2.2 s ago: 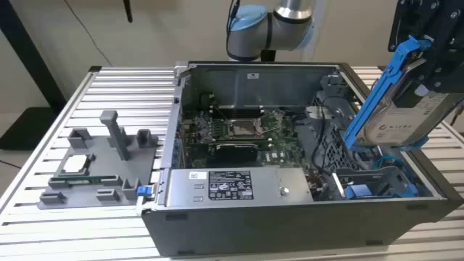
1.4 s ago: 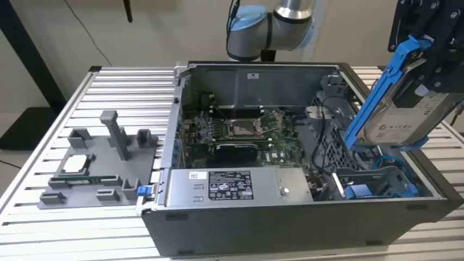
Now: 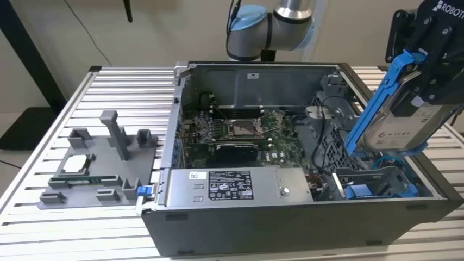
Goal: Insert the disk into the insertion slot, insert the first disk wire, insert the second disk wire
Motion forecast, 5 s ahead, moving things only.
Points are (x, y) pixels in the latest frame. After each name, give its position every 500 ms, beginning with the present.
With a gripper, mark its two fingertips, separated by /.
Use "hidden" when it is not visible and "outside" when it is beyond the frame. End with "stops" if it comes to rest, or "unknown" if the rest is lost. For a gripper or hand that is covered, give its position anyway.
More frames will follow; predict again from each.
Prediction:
hard disk in blue caddy: (411, 109) (409, 112) (408, 115) (406, 118) (404, 121) (403, 125) (402, 129) (401, 134) (400, 138) (399, 141) (398, 144)
gripper: (396, 107)/(396, 107) (394, 111)/(394, 111) (394, 111)/(394, 111) (394, 113)/(394, 113) (392, 118)/(392, 118) (390, 123)/(390, 123) (389, 128)/(389, 128) (389, 132)/(389, 132) (388, 136)/(388, 136) (387, 139)/(387, 139) (385, 142)/(385, 142)

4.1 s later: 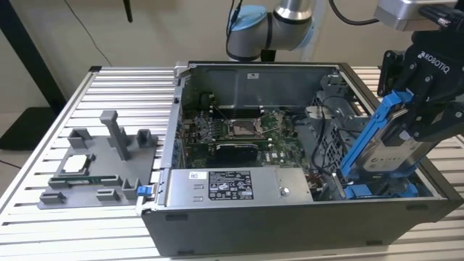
hard disk in blue caddy: (400, 139) (399, 142) (398, 144) (397, 147) (395, 149) (394, 151) (392, 153) (392, 154) (392, 155) stops
gripper: (388, 136)/(388, 136) (386, 140)/(386, 140) (384, 143)/(384, 143) (383, 144)/(383, 144) (382, 146)/(382, 146) (379, 149)/(379, 149) (377, 152)/(377, 152) (377, 152)/(377, 152) (377, 152)/(377, 152) (376, 154)/(376, 154) (373, 148)/(381, 158)

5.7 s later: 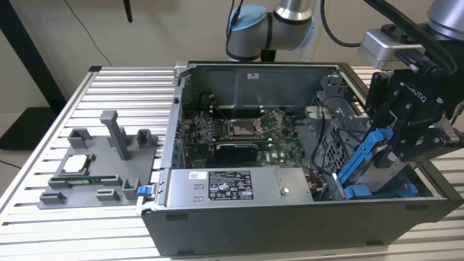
hard disk in blue caddy: (386, 165) (386, 165) (386, 165) (386, 164) (386, 163) (385, 163) (382, 162) (376, 172) (371, 182) (365, 192) (364, 194)
gripper: (366, 127)/(398, 172) (366, 127)/(398, 172) (368, 133)/(393, 167) (376, 153)/(376, 153) (376, 152)/(376, 152) (374, 150)/(374, 150) (369, 149)/(369, 149) (368, 149)/(368, 149) (358, 124)/(386, 169) (358, 124)/(387, 169) (360, 119)/(390, 164)

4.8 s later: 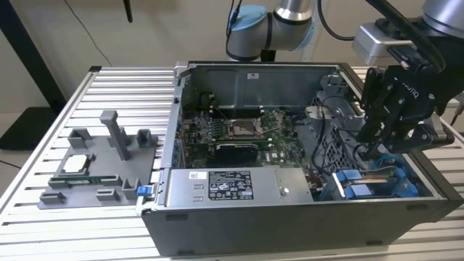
gripper: (359, 121)/(389, 166) (360, 118)/(389, 163) (361, 116)/(390, 160) (363, 113)/(391, 157) (364, 111)/(392, 154) (363, 110)/(390, 151) (365, 109)/(393, 150) (364, 111)/(392, 152) (364, 111)/(392, 152) (363, 111)/(393, 152) (374, 136)/(374, 136)

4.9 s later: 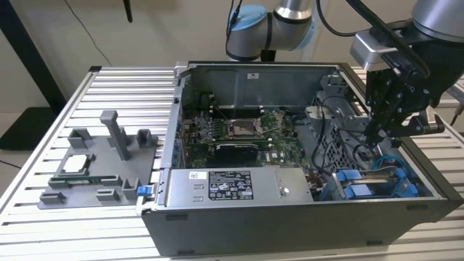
gripper: (366, 117)/(388, 149) (373, 136)/(373, 136) (373, 136)/(373, 136) (373, 136)/(373, 136) (373, 136)/(373, 136) (374, 137)/(374, 137) (377, 139)/(377, 139) (379, 145)/(379, 145) (380, 150)/(380, 150) (383, 152)/(383, 152) (385, 154)/(385, 154)

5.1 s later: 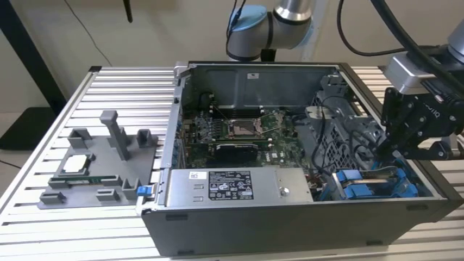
gripper: (385, 154)/(385, 154) (387, 157)/(387, 157) (388, 160)/(388, 160) (388, 162)/(388, 162) (387, 164)/(387, 164) stops

